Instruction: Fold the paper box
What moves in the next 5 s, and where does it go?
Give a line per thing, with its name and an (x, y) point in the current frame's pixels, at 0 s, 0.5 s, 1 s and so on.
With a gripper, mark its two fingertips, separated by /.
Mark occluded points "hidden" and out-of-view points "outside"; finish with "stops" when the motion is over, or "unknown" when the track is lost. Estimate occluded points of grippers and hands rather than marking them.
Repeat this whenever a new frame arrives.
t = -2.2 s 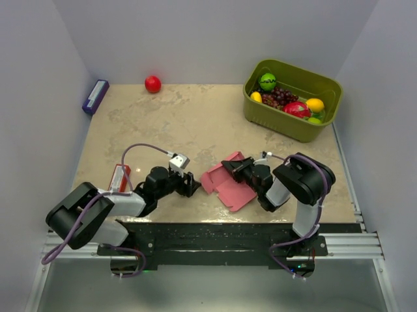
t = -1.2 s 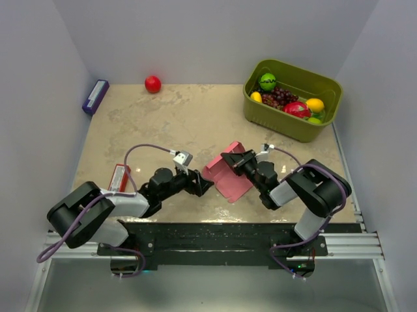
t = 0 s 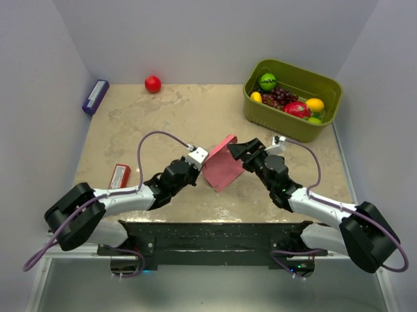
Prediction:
pink paper box: (223, 163) (221, 168) (222, 172) (225, 173) (227, 173) (229, 170) (230, 168) (230, 167) stops
robot's left gripper: (200, 166)/(200, 166) (199, 166)/(199, 166) (199, 169)/(199, 169) (202, 170)/(202, 170) (204, 171)/(204, 171) (207, 171)/(207, 171) (203, 167)/(212, 178) (194, 162)/(207, 171) (191, 165)/(204, 169) (194, 173)/(205, 177) (186, 163)/(198, 167)
robot's right gripper: (229, 145)/(239, 153) (239, 137)/(257, 142) (228, 150)/(239, 156) (226, 150)/(232, 156) (227, 151)/(230, 154) (229, 152)/(230, 153) (230, 152)/(231, 153) (229, 150)/(229, 150) stops

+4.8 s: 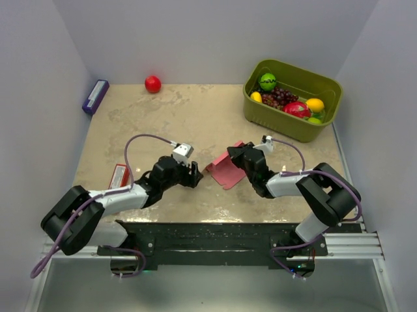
robot's left gripper: (191, 169)/(202, 174) (186, 164)/(197, 167) (196, 168)/(205, 172) (203, 169)/(211, 173) (209, 172)/(214, 174) (216, 175)/(219, 177) (219, 174)/(222, 175) (219, 174)/(223, 175) (217, 172)/(224, 174) (214, 168)/(221, 170) (211, 164)/(217, 165)

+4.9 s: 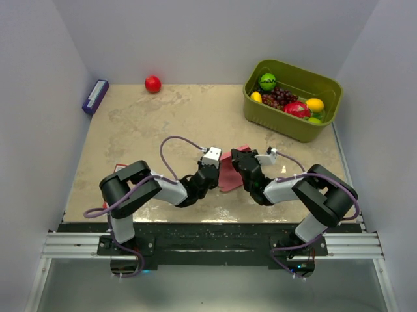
pink paper box: (233, 169) (229, 169) (224, 174) (219, 176) (215, 178) (212, 178) (212, 178) (207, 178) (206, 178) (205, 180) (206, 185)
robot's left gripper: (212, 164)/(218, 166) (209, 161)/(212, 162) (208, 158)/(210, 159) (201, 159)/(203, 160) (200, 167)/(202, 168) (200, 169)/(201, 169) (199, 170)/(201, 170) (195, 167)/(197, 168) (193, 167)/(195, 167) (194, 166)/(195, 166) (195, 172)/(197, 173)
robot's right gripper: (232, 151)/(233, 152) (231, 152)/(231, 152) (228, 155)/(235, 162) (229, 165)/(244, 169) (241, 173)/(258, 172) (236, 179)/(249, 177) (241, 176)/(242, 176) (235, 179)/(235, 179) (232, 180)/(233, 180) (231, 181)/(231, 181) (233, 185)/(233, 185)

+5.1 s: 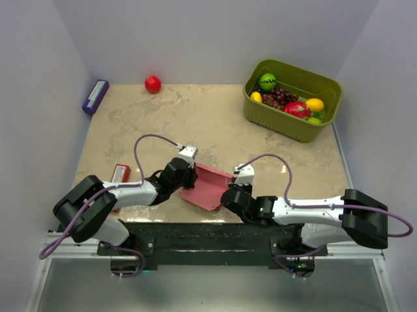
robot's left gripper: (195, 174)/(196, 174) (192, 170)/(196, 172) (190, 169)/(196, 173) (196, 170)/(201, 174) (198, 167)/(202, 171) (201, 168)/(201, 168) (194, 169)/(194, 169) (188, 170)/(188, 170) (188, 172)/(188, 172) (189, 173)/(189, 173) (187, 176)/(196, 178)
robot's right gripper: (233, 187)/(233, 187) (233, 187)/(233, 187) (234, 189)/(234, 189) (233, 190)/(233, 190) (231, 191)/(231, 191) (231, 192)/(235, 191) (223, 185)/(243, 183) (196, 172)/(210, 176) (211, 160)/(217, 169) (214, 161)/(215, 163) (214, 162)/(214, 162)

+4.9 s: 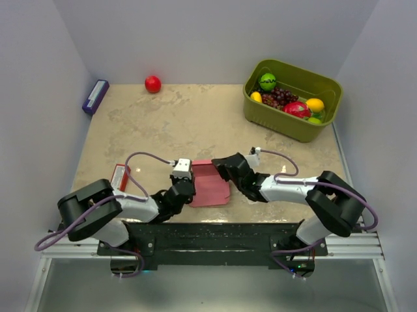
pink paper box: (210, 183) (212, 185) (214, 186) (216, 185) (217, 185) (218, 184) (218, 183) (219, 182) (218, 180) (217, 178) (216, 177)
robot's left gripper: (189, 175)/(194, 176) (189, 179)/(203, 185) (167, 173)/(182, 174) (172, 178)/(186, 180) (187, 175)/(196, 179) (194, 173)/(200, 178) (198, 173)/(203, 177) (198, 172)/(204, 175) (197, 170)/(202, 173) (197, 168)/(202, 171) (198, 166)/(201, 168)
robot's right gripper: (214, 161)/(214, 161) (218, 164)/(218, 164) (220, 164)/(220, 165) stops

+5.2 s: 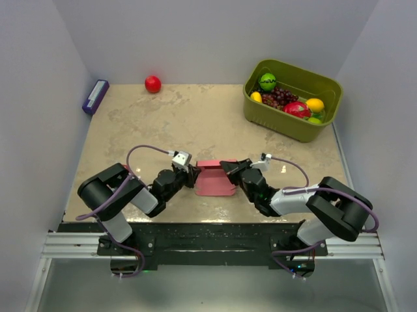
pink paper box: (216, 177) (216, 176) (215, 177) (214, 178) (214, 177) (212, 176) (210, 179) (208, 178) (203, 176) (201, 176) (201, 178)
robot's left gripper: (198, 167)/(201, 168) (199, 166)/(201, 166) (198, 163)/(200, 163) (196, 164)/(197, 164) (195, 164)/(196, 165) (194, 163)/(195, 164) (195, 165)/(196, 165) (196, 164)/(197, 165) (194, 159)/(196, 160) (188, 161)/(188, 161) (188, 167)/(190, 167)
robot's right gripper: (221, 163)/(221, 163) (222, 163)/(222, 163) (223, 166)/(223, 166) (220, 168)/(220, 168) (226, 165)/(231, 168) (240, 168)/(256, 174) (235, 174)/(251, 173) (230, 176)/(242, 173) (228, 180)/(228, 180) (225, 182)/(225, 182) (226, 184)/(226, 184)

